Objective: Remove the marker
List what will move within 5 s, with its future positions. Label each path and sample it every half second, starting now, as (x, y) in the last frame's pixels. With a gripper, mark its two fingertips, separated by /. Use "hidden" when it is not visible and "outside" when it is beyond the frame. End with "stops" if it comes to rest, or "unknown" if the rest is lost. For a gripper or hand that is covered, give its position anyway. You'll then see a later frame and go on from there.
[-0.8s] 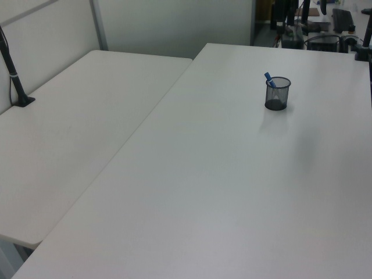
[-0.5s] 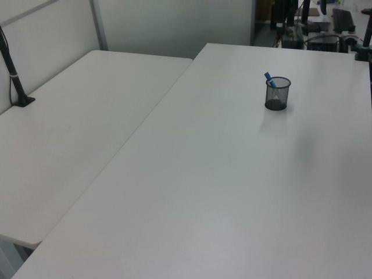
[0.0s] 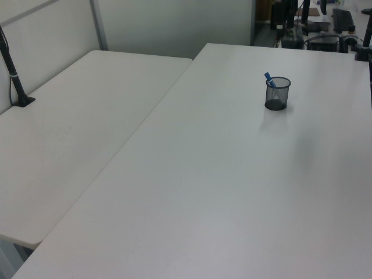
gripper: (289, 29)/(280, 37) (290, 28)/(281, 36) (288, 33)/(279, 41) (274, 52)/(264, 61) (270, 61)/(260, 70) (268, 67)/(262, 74) (274, 70)/(270, 77) (274, 72)/(271, 78) (273, 74)/(271, 78) stops

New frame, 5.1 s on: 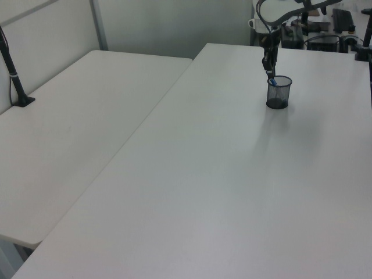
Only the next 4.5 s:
blue and white marker: (276, 87) (275, 76) (275, 61) (277, 75) (275, 108) (275, 130) (274, 135) stops
gripper: (273, 76)/(271, 78) (271, 65)/(270, 67) (273, 45)/(272, 47) (272, 61)/(272, 63) (268, 99)/(267, 101) (267, 116)/(267, 119) (256, 118)/(255, 121) (252, 90)/(246, 100) (267, 55)/(258, 64) (281, 50)/(272, 58)

